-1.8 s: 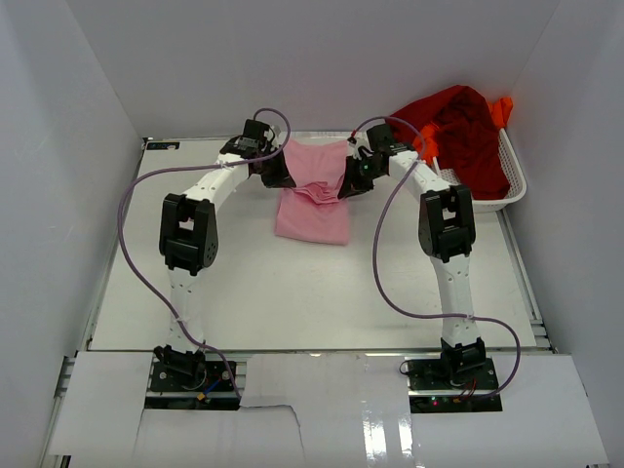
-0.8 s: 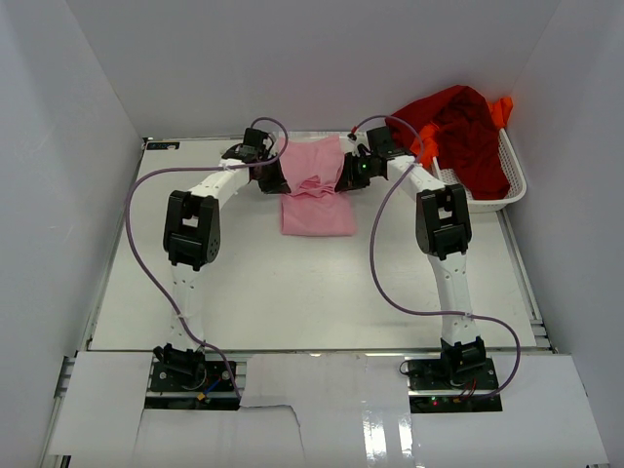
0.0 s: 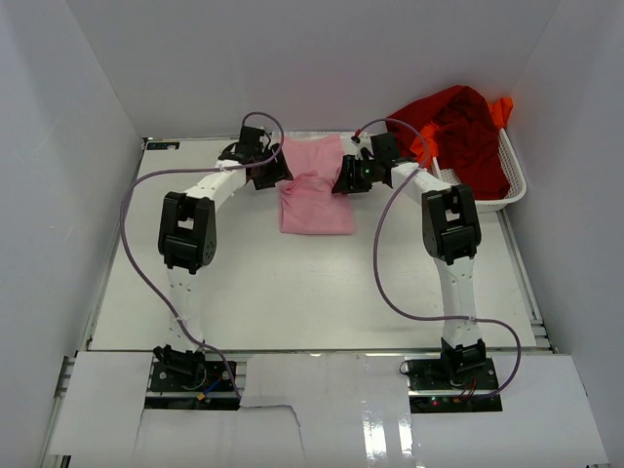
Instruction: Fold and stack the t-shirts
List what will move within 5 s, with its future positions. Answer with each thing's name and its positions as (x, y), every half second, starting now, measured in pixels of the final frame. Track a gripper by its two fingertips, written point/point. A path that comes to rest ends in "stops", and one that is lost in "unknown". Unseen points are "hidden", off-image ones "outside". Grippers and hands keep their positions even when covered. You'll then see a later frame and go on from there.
robot's left gripper: (275, 184)/(292, 177) (273, 165)/(291, 159) (278, 215)/(293, 209) (277, 220)/(292, 215) (275, 217)/(290, 213) (285, 214)/(298, 213) (279, 217)/(292, 216) (286, 219)/(297, 219) (292, 226)/(294, 226) (286, 231)/(291, 230) (283, 234)/(283, 234)
robot's right gripper: (333, 191)/(342, 191) (334, 185)/(343, 185) (330, 201)/(337, 202) (309, 208)/(312, 209) (303, 211)/(303, 211) stops

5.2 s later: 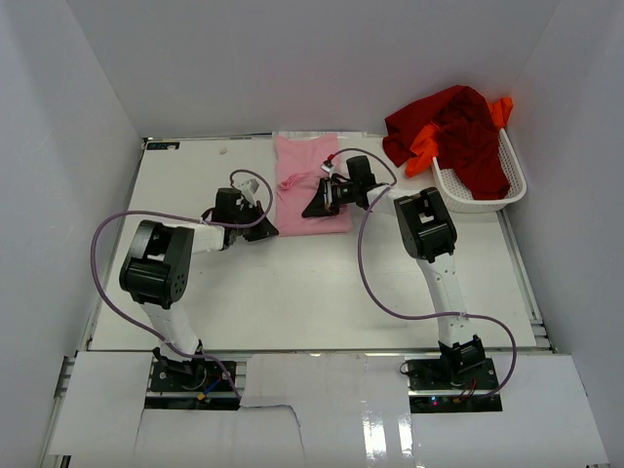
pink t-shirt: (311, 186) (311, 187) (311, 187) (311, 187) (317, 188) (321, 191) (319, 195) (317, 199) (315, 202) stops
robot's left gripper: (276, 231)/(276, 231) (256, 224)/(266, 221) (279, 221)/(288, 219) (300, 225)/(305, 224) (302, 225)/(306, 224) (301, 233)/(305, 233) (299, 237)/(303, 237) (291, 255)/(295, 254) (300, 232)/(303, 231) (313, 238)/(313, 238) (314, 244)/(314, 244)
robot's right gripper: (303, 214)/(303, 214) (302, 215)/(302, 215) (303, 215)/(303, 215) (303, 215)/(303, 215) (305, 218)/(305, 218) (305, 219)/(310, 221) (306, 212)/(311, 214) (309, 203)/(314, 204) (312, 202)/(317, 203) (313, 206)/(313, 206) (311, 212)/(311, 212)

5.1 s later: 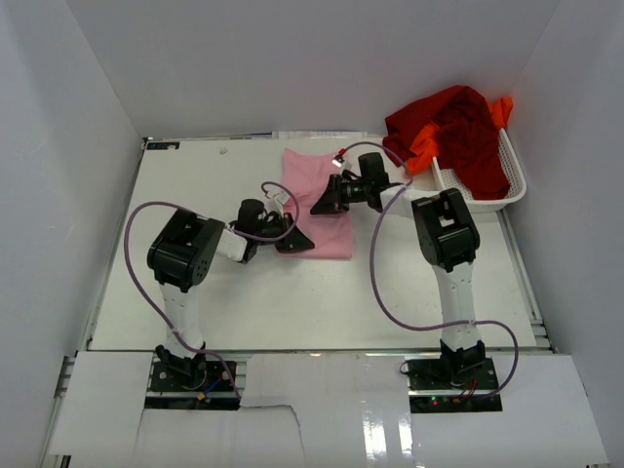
pink t-shirt: (317, 206) (316, 215) (315, 223) (314, 235) stops
robot's left gripper: (314, 245)/(314, 245) (313, 252)/(313, 252) (312, 266)/(312, 266) (310, 279)/(310, 279) (311, 280)/(311, 280) (310, 228)/(315, 228) (316, 207)/(322, 206) stops
robot's right gripper: (310, 211)/(310, 211) (306, 217)/(306, 217) (304, 217)/(304, 217) (300, 205)/(300, 205) (305, 205)/(307, 205) (322, 205)/(330, 205) (328, 209)/(339, 210) (328, 215)/(338, 216) (331, 221)/(331, 221) (337, 227)/(339, 227) (345, 217)/(357, 217)

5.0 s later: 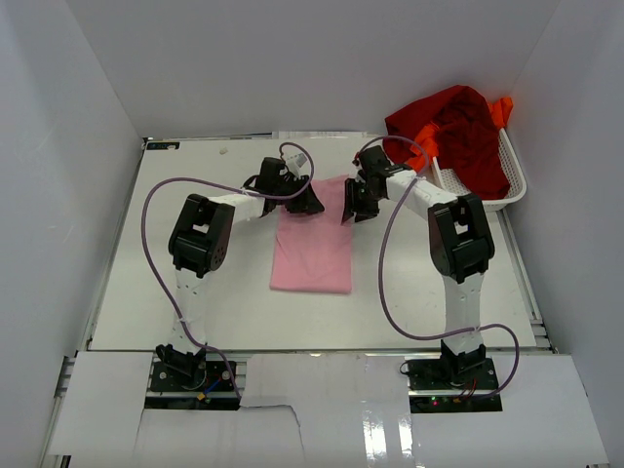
robot's left gripper: (317, 209)/(323, 208) (304, 182)/(318, 180) (247, 239)/(269, 229) (250, 283)/(269, 272) (254, 278)/(273, 267) (256, 276)/(274, 264) (262, 277)/(276, 268) (268, 280)/(282, 271) (273, 284)/(280, 279) (274, 290)/(275, 289) (277, 290)/(277, 290)
robot's right gripper: (344, 220)/(355, 220) (347, 213)/(361, 214) (349, 272)/(372, 274) (343, 280)/(359, 287) (335, 284)/(349, 290) (339, 285)/(344, 288) stops

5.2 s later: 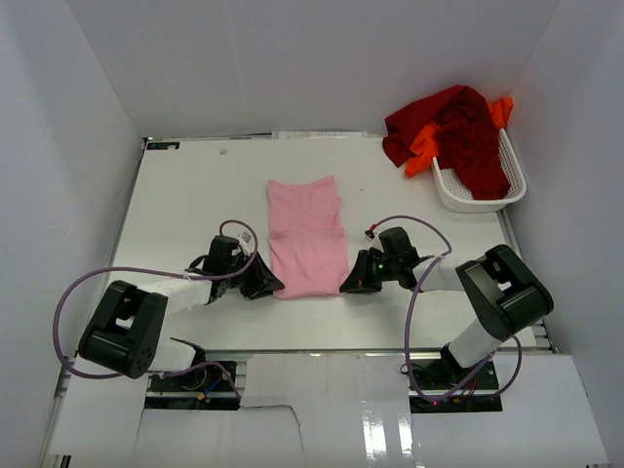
pink t-shirt: (306, 239) (306, 239) (306, 239) (306, 239) (304, 242) (304, 250) (310, 262) (315, 252) (316, 244) (315, 233) (314, 224)
robot's left gripper: (276, 292)/(283, 287) (266, 294)/(278, 286) (267, 295)/(280, 286) (275, 296)/(278, 294) (278, 297)/(278, 297) (275, 306)/(275, 306) (274, 316)/(274, 316) (278, 290)/(278, 290) (280, 270)/(280, 270) (275, 244)/(275, 244) (277, 220)/(277, 220)
robot's right gripper: (340, 289)/(341, 289) (340, 290)/(340, 290) (340, 290)/(340, 290) (340, 290)/(340, 290) (340, 290)/(340, 290) (342, 296)/(342, 296) (346, 315)/(346, 315) (346, 299)/(346, 299) (340, 281)/(340, 281) (338, 260)/(338, 260) (342, 242)/(342, 242)

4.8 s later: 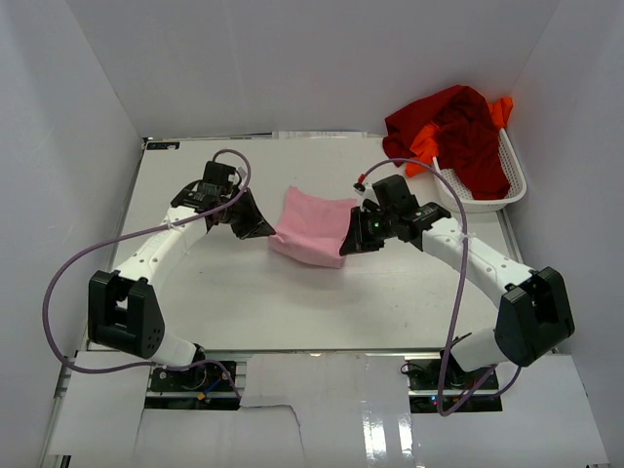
pink t-shirt: (314, 228) (314, 219) (316, 210) (318, 203) (322, 197) (320, 222) (317, 256) (320, 271) (322, 267) (321, 261) (321, 257)
robot's left gripper: (273, 232)/(273, 232) (281, 212)/(281, 212) (285, 190)/(285, 190) (294, 175)/(294, 175) (291, 191)/(291, 191) (275, 241)/(275, 241) (276, 301)/(276, 301) (286, 322)/(286, 322) (291, 300)/(291, 300) (289, 290)/(289, 290) (285, 274)/(285, 274)
robot's right gripper: (341, 252)/(341, 252) (341, 236)/(341, 236) (342, 217)/(342, 217) (346, 209)/(346, 209) (344, 210)/(344, 210) (340, 270)/(340, 270) (354, 308)/(354, 308) (360, 322)/(360, 322) (361, 313)/(361, 313) (357, 298)/(358, 298) (356, 286)/(356, 286)

